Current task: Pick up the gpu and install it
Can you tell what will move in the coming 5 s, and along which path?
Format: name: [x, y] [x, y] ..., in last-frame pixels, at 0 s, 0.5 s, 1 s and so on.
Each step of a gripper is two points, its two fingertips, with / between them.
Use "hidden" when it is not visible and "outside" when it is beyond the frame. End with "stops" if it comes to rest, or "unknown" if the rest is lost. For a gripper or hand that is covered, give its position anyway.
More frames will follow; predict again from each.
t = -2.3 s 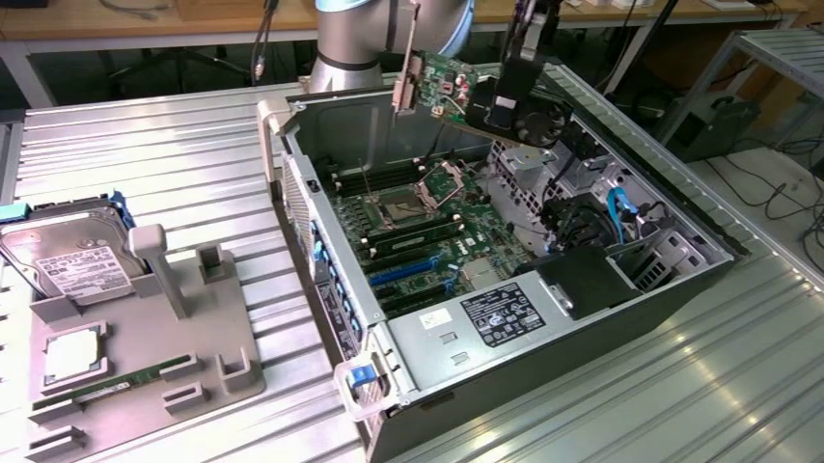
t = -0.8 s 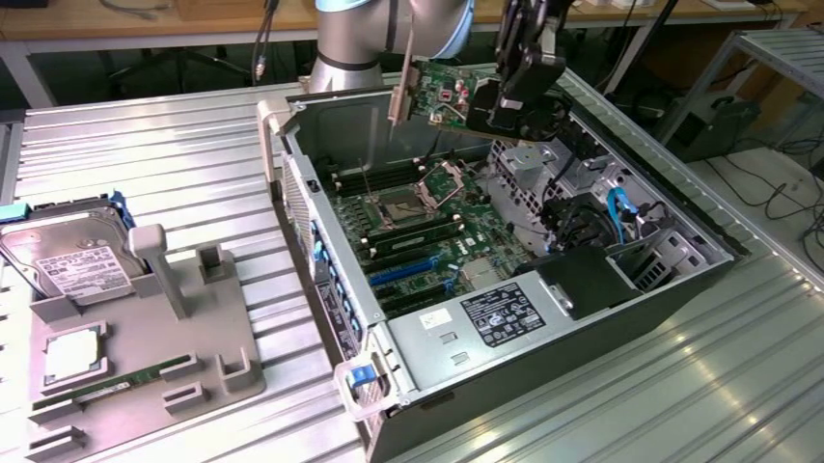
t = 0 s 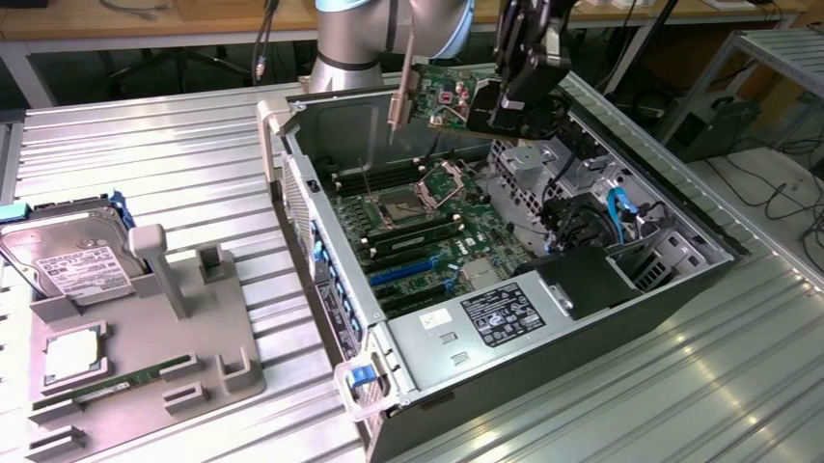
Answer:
green graphics card: [476, 103] [476, 104] [476, 105] [475, 107] [474, 110] [473, 112] [473, 115] [472, 118] [471, 121] stops

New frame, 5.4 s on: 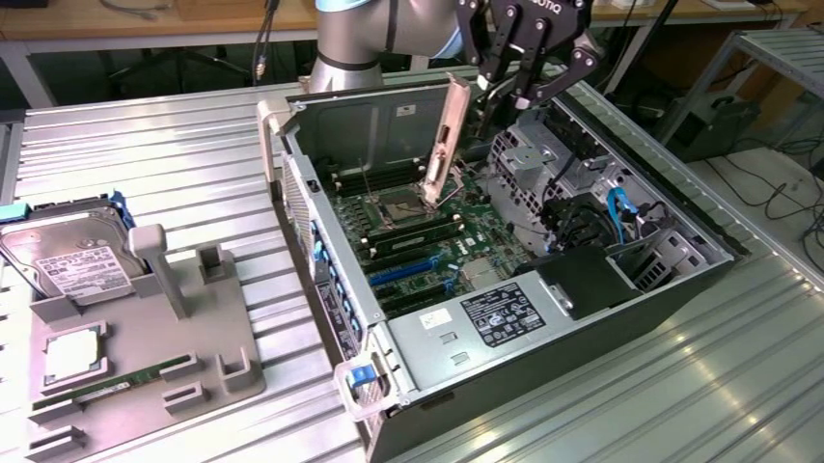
green graphics card: [472, 127] [474, 130] [473, 132] [469, 135] [465, 138] [463, 141] [461, 144] [458, 149] [457, 153] [455, 156] [454, 159]
gripper: [489, 114]/[504, 123] [488, 114]/[504, 123] [487, 116]/[503, 124] [486, 121]/[501, 130] [485, 127]/[499, 136] [483, 131]/[497, 141] [482, 136]/[495, 146] [480, 142]/[492, 152] [477, 149]/[488, 159] [476, 153]/[486, 163] [475, 155]/[485, 166]

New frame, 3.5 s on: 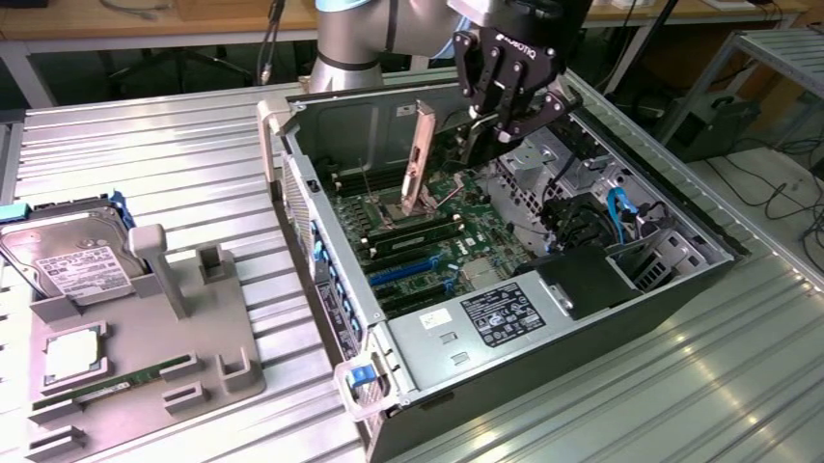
green graphics card: [458, 149] [457, 153] [455, 156] [454, 159] [452, 163] [451, 167] [450, 171] [449, 175] [447, 180] [439, 186] [434, 193]
gripper: [480, 142]/[492, 152] [477, 149]/[488, 159] [476, 153]/[486, 163] [475, 155]/[485, 166] [473, 158]/[483, 169] [471, 163]/[481, 174] [469, 170]/[478, 182] [467, 178]/[475, 189] [468, 179]/[476, 190] [463, 184]/[470, 195] [451, 192]/[458, 203]

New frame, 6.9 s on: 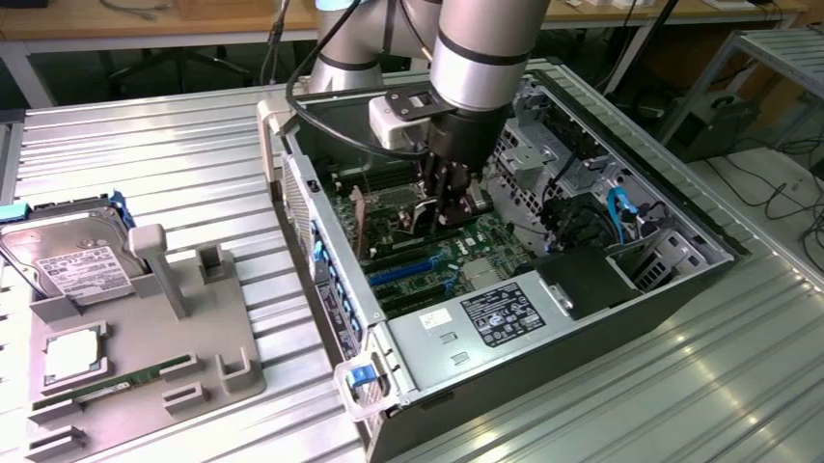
green graphics card: [416, 220] [412, 222] [409, 226] [407, 231] [406, 237] [404, 244] [403, 249] stops
gripper: [432, 217]/[439, 228] [429, 219]/[436, 230] [428, 222]/[435, 233] [425, 228]/[431, 239] [424, 234]/[431, 245] [423, 240]/[429, 251] [421, 246]/[427, 257] stops

